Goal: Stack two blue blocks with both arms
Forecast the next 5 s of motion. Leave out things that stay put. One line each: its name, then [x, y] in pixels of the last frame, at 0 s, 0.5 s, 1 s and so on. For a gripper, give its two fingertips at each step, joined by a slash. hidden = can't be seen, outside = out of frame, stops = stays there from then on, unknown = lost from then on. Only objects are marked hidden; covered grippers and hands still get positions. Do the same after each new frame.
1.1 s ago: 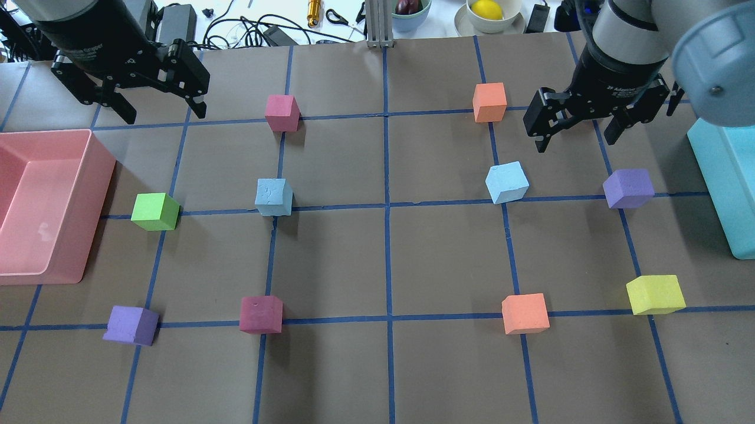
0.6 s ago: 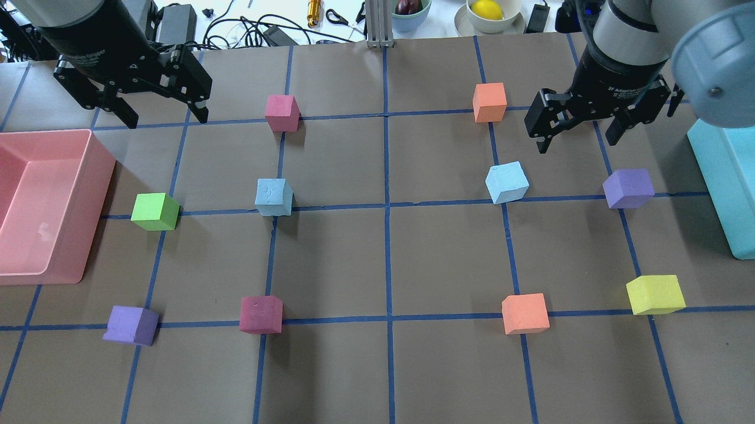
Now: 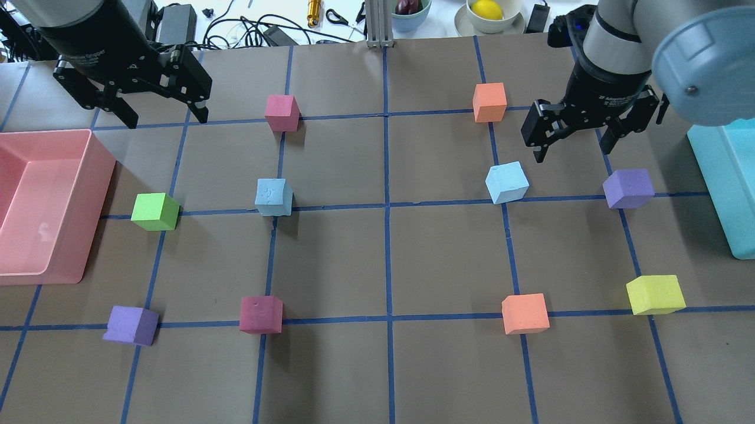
light blue block: [507, 183] [507, 183] [507, 183] [507, 183] [507, 183] [508, 183] [502, 175] [472, 144] [422, 129] [391, 131] [385, 137]
robot's left gripper: [140, 125]/[204, 119] [140, 125]/[204, 120] [140, 126]/[204, 120] [159, 132]/[219, 127] [205, 158]/[256, 155] [235, 181]/[281, 179] [249, 193]/[291, 194] [253, 194]/[293, 195] [254, 199]/[294, 200] stops
robot's right gripper: [539, 157]/[600, 150] [523, 150]/[575, 141] [508, 157]/[553, 147] [496, 176]/[536, 164] [491, 184]/[529, 172] [490, 190]/[525, 179] [496, 180]/[519, 173] [463, 144]/[487, 141] [409, 126]/[433, 127] [379, 132]/[403, 133] [374, 139]/[397, 140]

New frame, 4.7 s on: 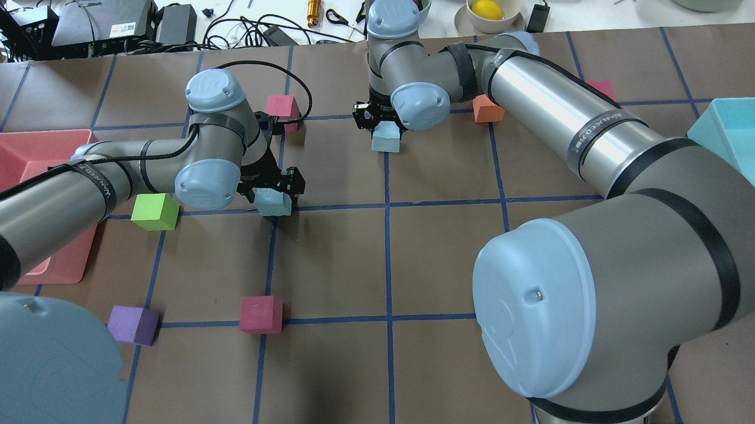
light blue block: [274, 197] [274, 197] [274, 190] [278, 175] [302, 140] [350, 119] [377, 118] [386, 121] stops
robot's left gripper: [255, 200]/[295, 201] [257, 202]/[294, 201] [265, 201]/[288, 200] [263, 181]/[287, 180] [288, 145]/[311, 142] [341, 119]/[365, 116] [367, 124]/[391, 122] [375, 125]/[398, 124] [375, 131]/[400, 129] [363, 121]/[404, 119] [281, 99]/[328, 97]
robot's right gripper: [376, 135]/[399, 136] [375, 140]/[398, 141] [368, 133]/[407, 135] [400, 105]/[444, 108] [470, 97]/[521, 99] [508, 123]/[567, 122] [514, 136]/[573, 134] stops

